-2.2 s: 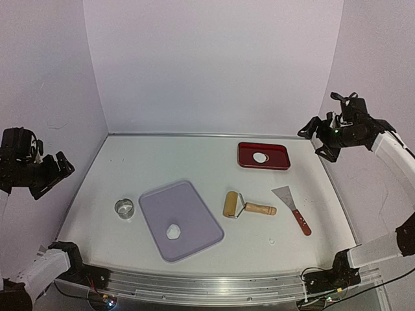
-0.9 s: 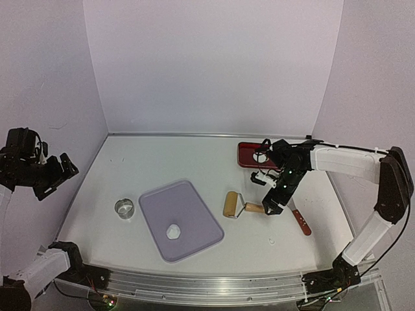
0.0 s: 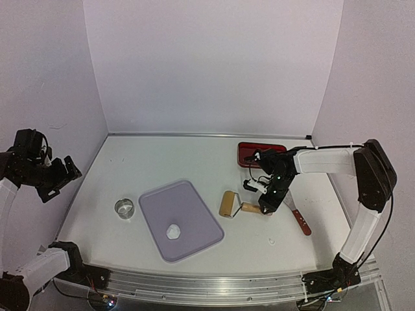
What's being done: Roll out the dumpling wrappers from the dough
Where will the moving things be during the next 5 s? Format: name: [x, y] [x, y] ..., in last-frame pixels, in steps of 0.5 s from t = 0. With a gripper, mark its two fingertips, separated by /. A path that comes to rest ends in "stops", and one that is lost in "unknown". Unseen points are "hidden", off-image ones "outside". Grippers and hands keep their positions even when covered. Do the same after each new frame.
wooden dough roller: [242, 206] [243, 207] [243, 202] [235, 184] [198, 169] [160, 160] [156, 159] [155, 160] [155, 161] [155, 160] [151, 147]
left gripper: [82, 174]/[78, 177] [84, 174]/[82, 177] [86, 174]/[82, 177] [95, 163]/[84, 177] [109, 147]/[99, 165] [123, 138]/[119, 153] [136, 143]/[133, 154] [140, 146]/[138, 154] [141, 147]/[139, 153] [140, 147]/[139, 150] [134, 135]/[132, 139]
right gripper: [263, 213]/[267, 207] [265, 218]/[268, 211] [263, 219]/[268, 212] [256, 206]/[261, 201] [212, 197]/[218, 193] [165, 193]/[173, 190] [159, 193]/[168, 190] [157, 192]/[170, 190] [158, 191]/[177, 189] [161, 183]/[185, 184] [169, 145]/[185, 165]

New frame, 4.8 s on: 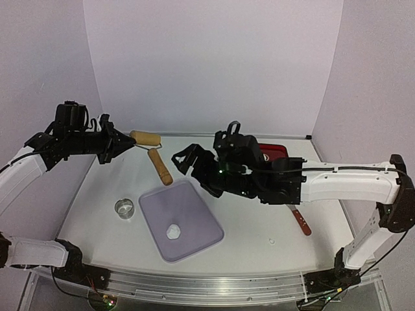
wooden dough roller: [153, 154] [147, 133] [139, 112] [140, 110] [139, 109] [143, 112] [144, 111] [144, 111] stops
left gripper: [136, 141]/[134, 144] [129, 123]/[127, 127] [119, 103]/[118, 107] [120, 101]/[119, 105] [120, 101]/[118, 105] [124, 103]/[123, 107] [125, 103]/[124, 107] [124, 103]/[123, 108] [124, 105]/[123, 110] stops
right gripper: [172, 158]/[193, 173] [163, 122]/[171, 150] [164, 121]/[170, 149] [146, 113]/[148, 133] [148, 110]/[149, 126] [150, 111]/[151, 124] [148, 113]/[149, 124] [147, 117]/[148, 126] [145, 116]/[147, 128] [145, 121]/[146, 131] [146, 120]/[147, 131]

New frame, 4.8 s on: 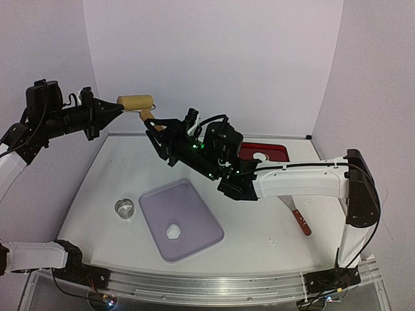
wooden dough roller: [143, 114] [143, 115] [143, 116] [144, 117] [166, 127] [194, 170] [203, 214] [214, 226] [220, 237] [230, 217] [250, 165]
lavender tray: [181, 220] [181, 220] [181, 220] [181, 220] [181, 220] [181, 220] [181, 220] [181, 220] [181, 220] [182, 221] [192, 211]
white dough lump: [173, 232] [173, 232] [173, 232] [173, 232] [173, 232] [173, 232] [173, 232] [173, 232] [173, 232] [175, 233] [207, 215]
left gripper: [124, 106]/[123, 111] [124, 108]/[123, 113] [124, 108]/[123, 113] [125, 104]/[124, 116] [124, 118]/[119, 134] [126, 162]/[116, 174] [138, 188]/[128, 194] [155, 184]/[141, 186] [157, 192]/[145, 191] [157, 195]/[149, 193] [152, 203]/[148, 202]
right gripper: [145, 121]/[146, 131] [148, 119]/[148, 131] [148, 119]/[149, 130] [149, 121]/[150, 131] [171, 129]/[173, 139] [198, 169]/[204, 177] [206, 209]/[215, 215] [215, 220]/[225, 224] [221, 233]/[230, 236] [231, 212]/[240, 215] [251, 161]/[259, 165]

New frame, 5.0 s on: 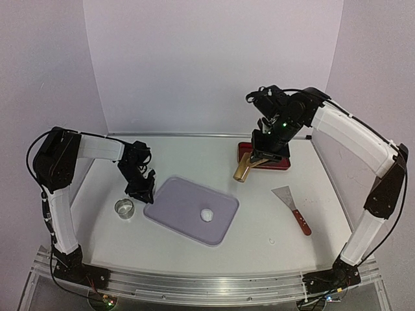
wooden dough roller: [250, 165] [246, 196] [229, 201] [220, 207] [219, 210] [222, 207] [224, 202] [215, 185] [213, 195] [210, 199] [214, 195]
lavender tray: [192, 211] [194, 211] [194, 211] [194, 211] [194, 211] [195, 209] [196, 205] stops
white dough lump: [207, 215] [215, 216] [207, 216] [207, 217] [207, 218] [207, 215] [207, 209] stops
left gripper: [152, 203]/[148, 202] [152, 217]/[147, 219] [153, 212]/[145, 214] [153, 214]/[147, 215] [153, 214]/[149, 215] [154, 214]/[151, 214] [156, 213]/[153, 214] stops
right gripper: [251, 161]/[259, 165] [248, 189]/[257, 193] [231, 194]/[240, 198] [222, 199]/[231, 203] [221, 203]/[229, 206] [223, 201]/[231, 204] [224, 196]/[233, 198] [215, 180]/[224, 183] [212, 189]/[221, 192] [210, 194]/[219, 196] [214, 190]/[222, 192]

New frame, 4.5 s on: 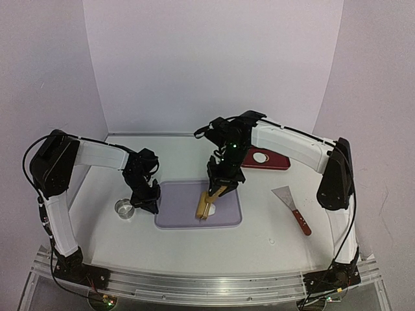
wooden dough roller: [210, 199] [214, 195] [217, 190] [221, 186] [212, 189] [218, 195] [222, 198] [217, 187] [215, 181] [217, 184] [218, 189]
right gripper: [210, 194]/[219, 196] [214, 190]/[223, 192] [217, 185]/[226, 187] [221, 180]/[230, 183] [212, 185]/[221, 186] [217, 190]/[226, 192] [221, 192]/[230, 194] [217, 182]/[226, 184] [215, 175]/[224, 178] [216, 178]/[225, 181] [218, 183]/[227, 186]

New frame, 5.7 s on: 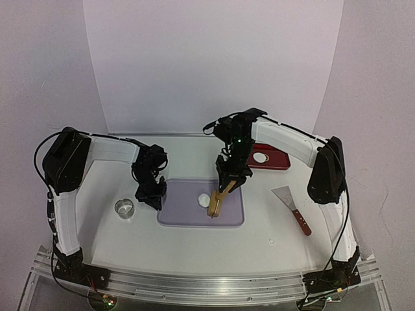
wooden dough roller: [221, 196] [213, 186] [208, 183] [208, 186] [210, 189] [210, 190] stops
right gripper: [220, 190]/[229, 192] [213, 180]/[222, 183] [209, 178]/[217, 180] [208, 180]/[217, 183] [210, 183]/[219, 185] [211, 185]/[219, 187] [211, 184]/[219, 187] [212, 184]/[220, 187] [212, 185]/[220, 188] [213, 185]/[221, 188] [215, 186]/[222, 189]

